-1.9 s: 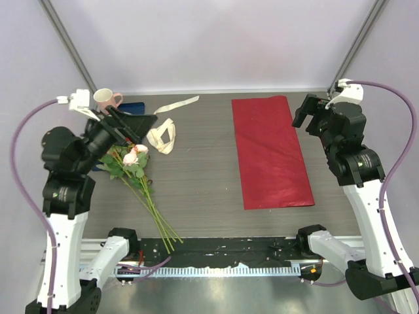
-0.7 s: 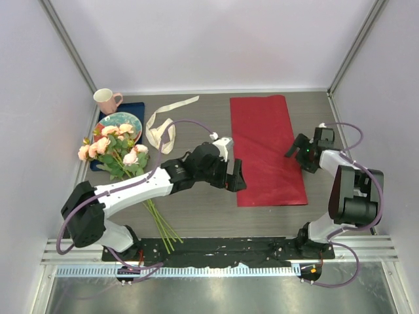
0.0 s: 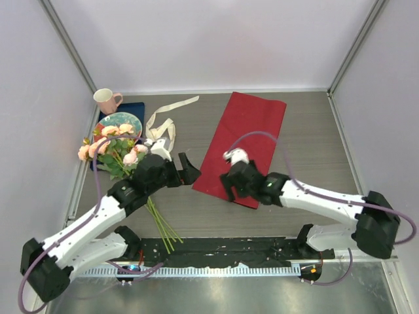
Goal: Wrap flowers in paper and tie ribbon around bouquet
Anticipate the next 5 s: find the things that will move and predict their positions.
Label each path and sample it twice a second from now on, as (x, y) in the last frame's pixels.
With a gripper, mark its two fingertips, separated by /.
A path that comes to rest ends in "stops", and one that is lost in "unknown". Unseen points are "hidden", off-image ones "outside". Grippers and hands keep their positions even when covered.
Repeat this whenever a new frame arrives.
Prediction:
red and maroon wrapping paper: (242, 150) (242, 150) (241, 150) (241, 150) (241, 150) (239, 150) (238, 152) (237, 155) (236, 158) stops
robot's left gripper: (181, 174)/(200, 171) (160, 173)/(178, 167) (163, 176)/(182, 170) (178, 188)/(189, 173) (190, 179)/(198, 163) (200, 166)/(201, 165) (211, 161)/(211, 161) (216, 167)/(216, 167) (216, 169)/(216, 169) (210, 166)/(222, 173) (203, 159)/(207, 158)
robot's right gripper: (230, 190)/(248, 181) (230, 205)/(236, 193) (235, 198)/(237, 194) (233, 191)/(233, 191) (232, 193)/(232, 193) (230, 192)/(230, 192) (231, 178)/(252, 175) (223, 121)/(243, 128) (209, 142)/(224, 144) (225, 145)/(225, 145) (247, 142)/(247, 142)

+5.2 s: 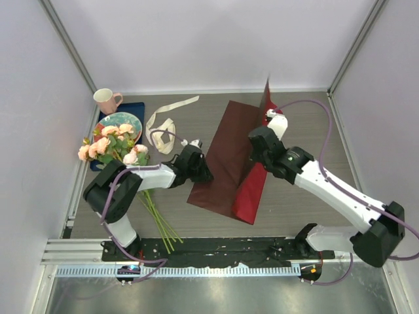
red and maroon wrapping paper: (236, 160) (260, 161) (258, 162) (257, 154) (261, 151) (262, 152) (264, 154) (267, 156) stops
robot's left gripper: (212, 176)/(212, 176) (207, 168)/(207, 168) (204, 167)/(204, 167) (206, 177)/(206, 177) (211, 194)/(218, 192) (187, 173)/(204, 167) (201, 178)/(217, 174) (205, 199)/(222, 197) (131, 174)/(152, 161) (124, 186)/(144, 170) (123, 188)/(142, 172)
robot's right gripper: (257, 149)/(257, 149) (309, 168)/(310, 169) (320, 166)/(320, 166) (312, 143)/(315, 144) (287, 129)/(306, 133) (238, 160)/(253, 162) (260, 171)/(275, 175) (268, 181)/(284, 187) (176, 188)/(185, 184) (146, 192)/(153, 189) (149, 196)/(150, 196)

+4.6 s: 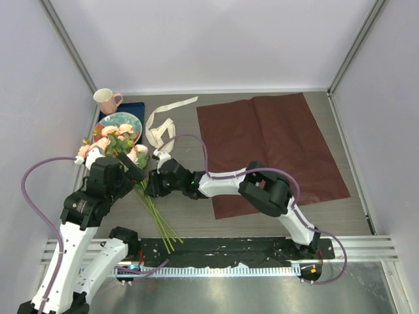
short pale pink rose stem: (143, 181) (145, 181) (194, 143) (233, 121) (255, 123) (276, 125) stops
peach rose stem: (128, 169) (128, 169) (128, 169) (128, 169) (128, 169) (128, 169) (128, 169) (128, 169) (128, 169) (128, 169) (123, 152)
robot's left gripper: (123, 187)/(142, 171) (122, 188)/(141, 172) (120, 184)/(139, 169) (149, 179)/(165, 169) (157, 183)/(172, 173) (147, 190)/(162, 176) (138, 198)/(151, 185) (137, 191)/(142, 186) (137, 192)/(142, 189) (139, 192)/(141, 190) (135, 179)/(135, 179)
robot's right gripper: (145, 193)/(151, 191) (149, 196)/(150, 195) (143, 179)/(145, 179) (262, 122)/(263, 123) (274, 132)/(275, 133) (273, 135)/(274, 136) (270, 133)/(282, 139) (271, 127)/(285, 132) (265, 134)/(279, 138) (259, 136)/(273, 139) (231, 144)/(247, 144)

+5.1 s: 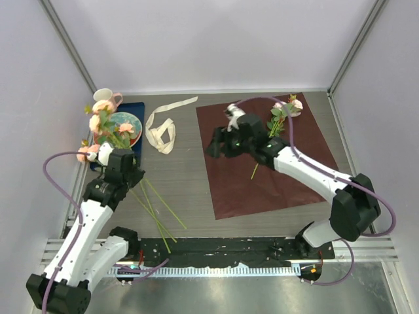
peach rose stem: (122, 149) (147, 143) (152, 145) (181, 132) (248, 112) (277, 115) (274, 115) (275, 112) stops
robot's left gripper: (140, 172)/(140, 172) (157, 165)/(157, 165) (156, 165)/(156, 165) (155, 165)/(155, 165) (149, 171)/(166, 161) (158, 178)/(173, 168) (152, 186)/(167, 176) (144, 189)/(158, 179) (139, 193)/(154, 183) (138, 187)/(149, 179) (144, 182)/(145, 182)
robot's right gripper: (205, 153)/(219, 151) (163, 182)/(170, 181) (161, 176)/(168, 177) (155, 180)/(155, 180) (246, 136)/(246, 136) (259, 145)/(260, 145) (259, 145)/(259, 145) (261, 137)/(261, 137) (259, 137)/(264, 139) (260, 129)/(270, 132) (247, 137)/(258, 139)

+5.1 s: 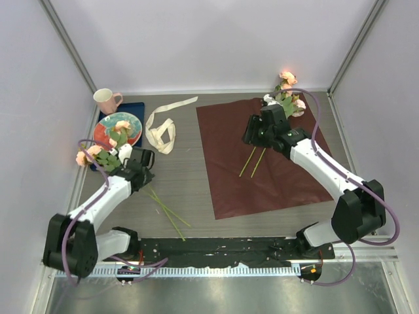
peach rose stem: (137, 165) (133, 139) (159, 139) (220, 124) (298, 117) (294, 117) (289, 114) stops
peach rose stem with bud: (118, 175) (117, 181) (117, 181) (117, 181) (117, 181) (117, 181) (117, 181) (117, 181) (117, 181) (117, 181) (126, 171)
robot's left gripper: (145, 178)/(145, 178) (150, 164)/(150, 164) (166, 163)/(166, 163) (162, 160)/(173, 153) (171, 173)/(181, 165) (175, 175)/(184, 167) (175, 176)/(184, 167) (174, 178)/(183, 169) (139, 196)/(154, 179) (129, 208)/(141, 193) (136, 200)/(136, 200)
robot's right gripper: (243, 139)/(254, 141) (190, 169)/(202, 165) (167, 183)/(172, 180) (242, 137)/(243, 137) (285, 140)/(286, 140) (281, 141)/(281, 141) (277, 139)/(277, 139) (274, 137)/(281, 141) (275, 132)/(287, 138) (257, 135)/(270, 138) (246, 146)/(259, 147)

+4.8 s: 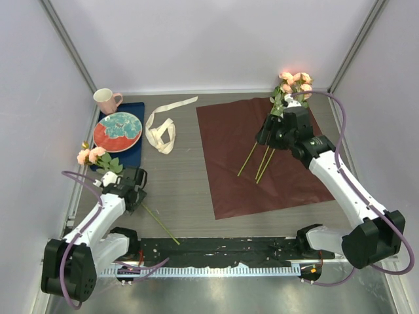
peach rose stem with bud: (117, 181) (137, 159) (157, 137) (207, 111) (262, 94) (275, 107) (278, 111) (281, 109) (279, 110) (276, 112) (276, 112)
robot's left gripper: (132, 207)/(138, 198) (144, 175)/(144, 175) (170, 162)/(170, 162) (170, 159)/(173, 157) (165, 160)/(176, 155) (171, 166)/(180, 160) (173, 169)/(182, 162) (174, 170)/(183, 162) (187, 185)/(198, 176) (190, 196)/(203, 189) (211, 224)/(226, 218)
robot's right gripper: (256, 137)/(269, 140) (219, 162)/(230, 162) (179, 197)/(185, 191) (170, 186)/(170, 186) (252, 136)/(252, 137) (256, 149)/(256, 150) (258, 150)/(258, 150) (260, 146)/(260, 146) (257, 144)/(265, 148) (232, 176)/(247, 173) (242, 196)/(249, 196)

